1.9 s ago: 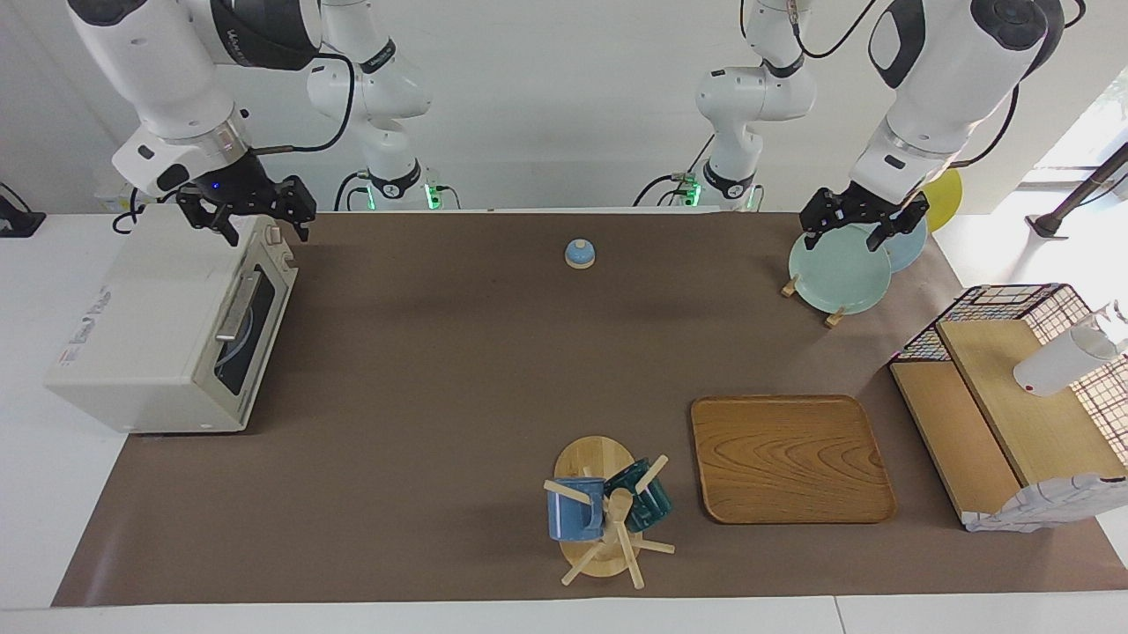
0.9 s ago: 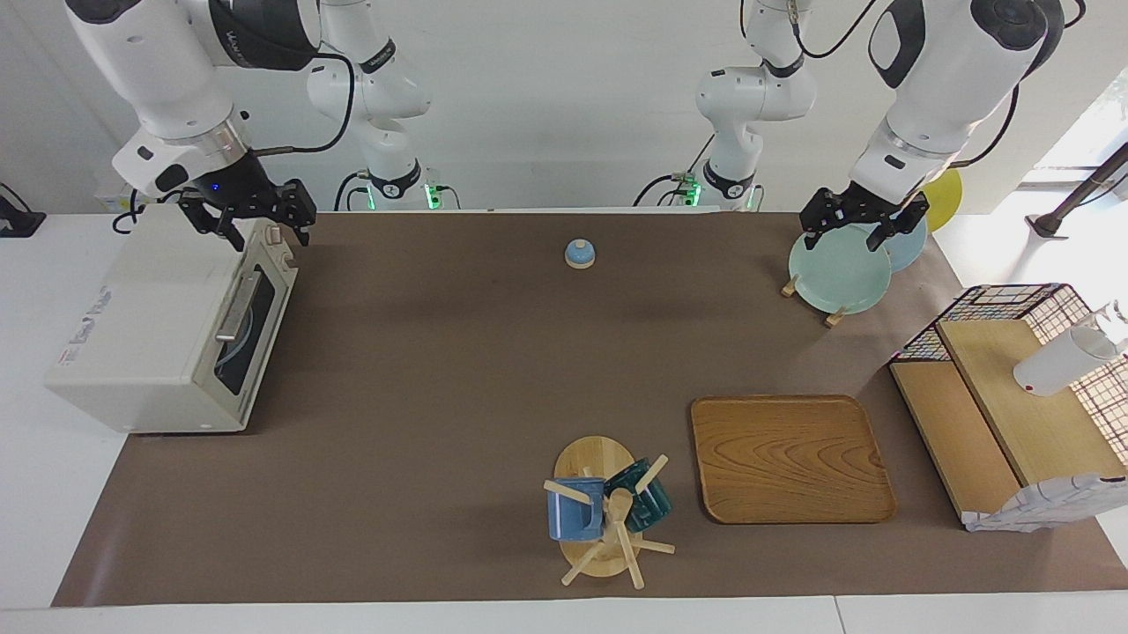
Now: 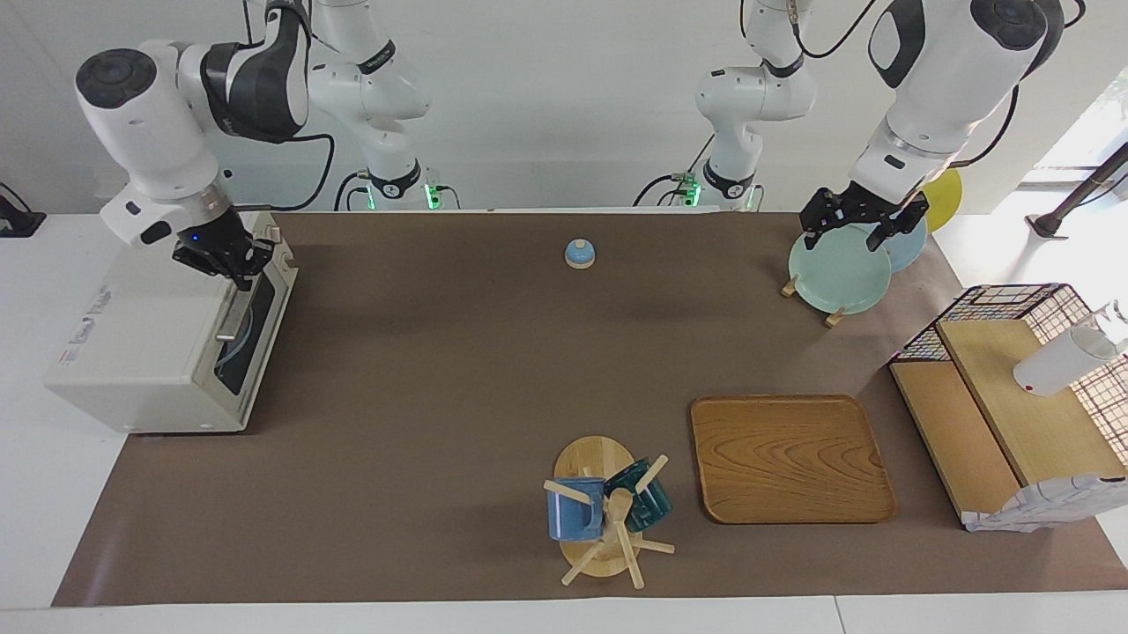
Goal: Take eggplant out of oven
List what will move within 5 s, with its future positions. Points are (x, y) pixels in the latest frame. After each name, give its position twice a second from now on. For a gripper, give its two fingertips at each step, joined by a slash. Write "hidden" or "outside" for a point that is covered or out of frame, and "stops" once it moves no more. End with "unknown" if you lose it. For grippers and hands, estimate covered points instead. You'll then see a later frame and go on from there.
oven door with glass window: (252, 335) (254, 334) (262, 333) (274, 334) (296, 345) (303, 353) stops
robot's right gripper: (244, 293)/(245, 293) (234, 302)/(235, 302) (257, 309)/(257, 309) (313, 329)/(314, 329) (344, 353)/(344, 353) (354, 364)/(354, 364) (351, 369)/(354, 369) (306, 332)/(347, 335) (302, 335)/(326, 336) stops

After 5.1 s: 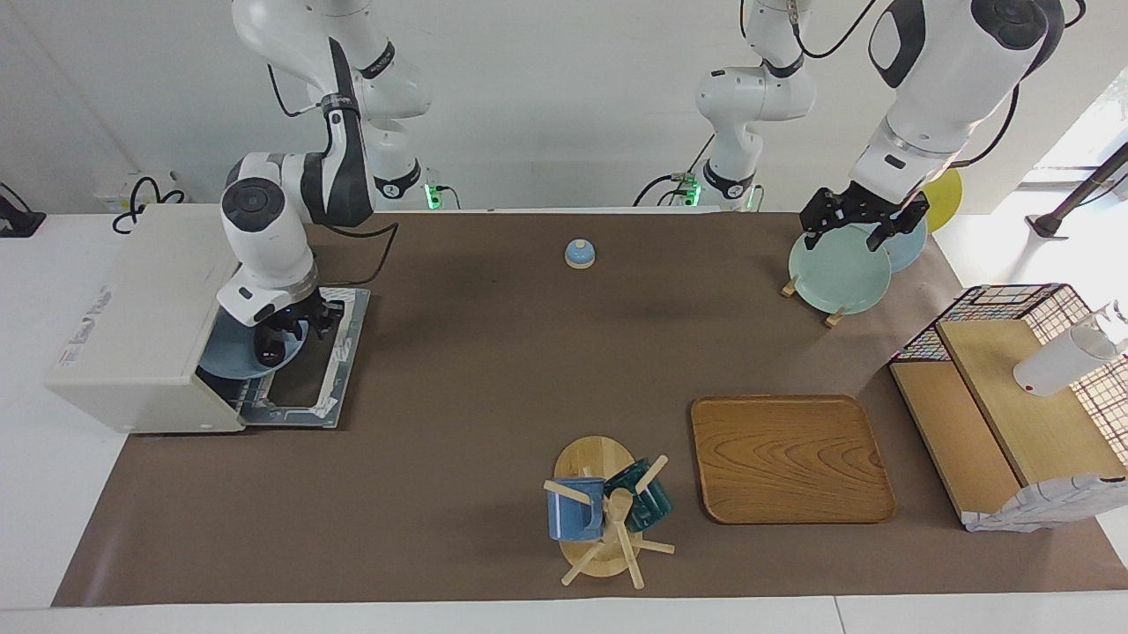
light blue plate: (250, 336) (252, 345) (294, 333) (392, 311) (545, 296) (589, 323) (601, 343) stops
dark purple eggplant: (266, 335) (268, 339) (310, 325) (405, 302) (548, 290) (589, 316) stops
robot's left gripper: (813, 245)/(872, 245) (814, 245)/(872, 245) (816, 247)/(875, 246) (820, 251)/(879, 250) (836, 254)/(895, 252) (856, 259)/(915, 255) (858, 261)/(916, 256) (833, 266)/(892, 264) (715, 291)/(759, 272) (624, 319)/(639, 285) (600, 341)/(598, 304)
robot's right gripper: (299, 337)/(321, 336) (306, 334)/(307, 334) (344, 316)/(345, 316) (446, 297)/(447, 297) (604, 292)/(605, 292) (640, 320)/(645, 320) (613, 320)/(644, 321) (481, 339)/(491, 339) (408, 362)/(409, 362) (359, 363)/(359, 363) (358, 366)/(358, 366)

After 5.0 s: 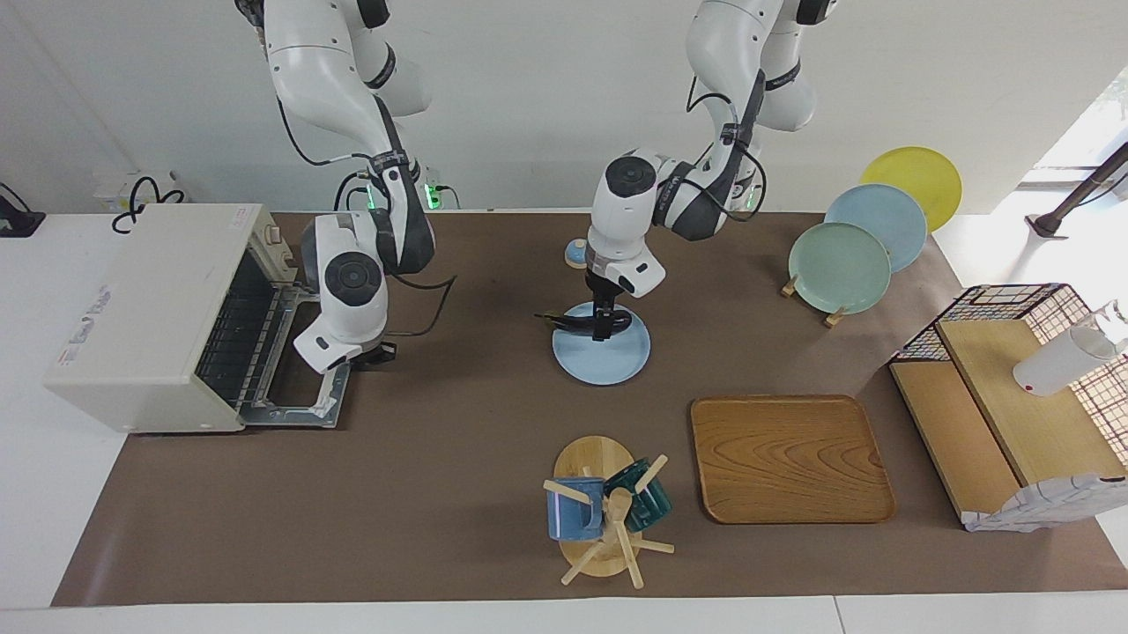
oven door with glass window: (305, 356) (302, 352) (280, 343) (259, 334) stops
dark purple eggplant: (590, 321) (591, 324) (600, 326) (609, 327) (658, 344) (756, 384) (772, 429) (779, 456) stops
robot's left gripper: (601, 340)/(600, 303) (597, 346)/(591, 310) (595, 339)/(593, 325) (610, 344)/(611, 330) (671, 364)/(681, 352) (752, 392)/(768, 385) (760, 446)/(777, 442) (765, 460)/(783, 457) (761, 457)/(798, 452) (798, 410)/(850, 402) (831, 309)/(891, 301)
robot's right gripper: (357, 366)/(358, 366) (352, 358)/(352, 358) (301, 323)/(301, 323) (261, 312)/(263, 312) (243, 305)/(249, 305) (241, 281)/(260, 281) (224, 260)/(286, 255) (248, 253)/(314, 245) (249, 246)/(314, 241) (244, 244)/(307, 240) (241, 245)/(305, 241)

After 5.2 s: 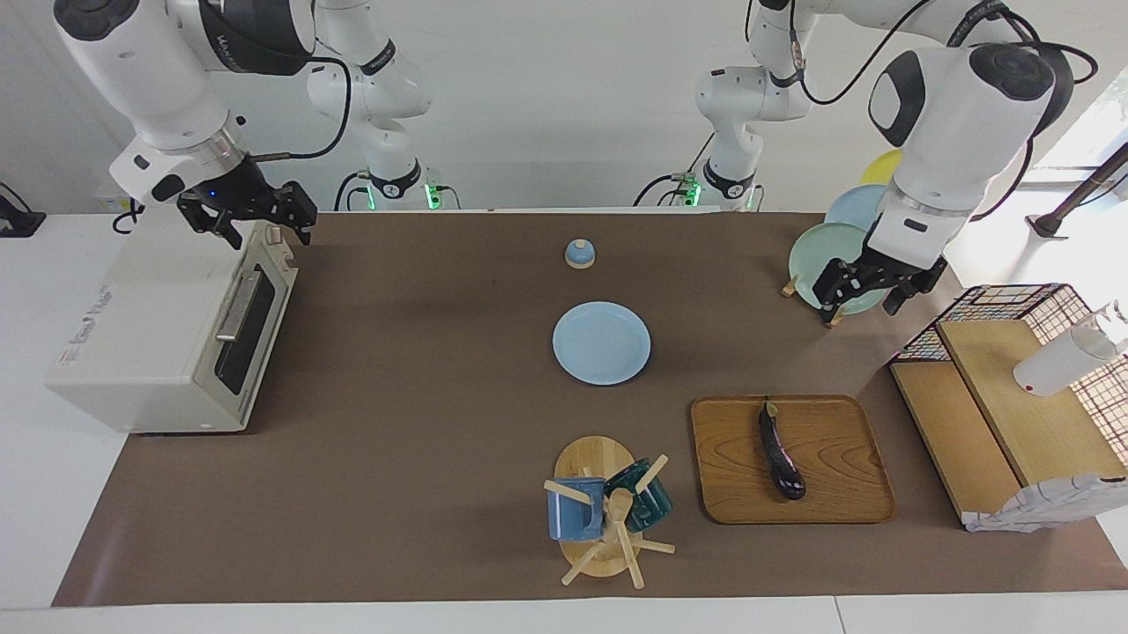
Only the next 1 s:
robot's left gripper: (829, 288)/(888, 279) (809, 255)/(866, 247) (818, 251)/(874, 244)

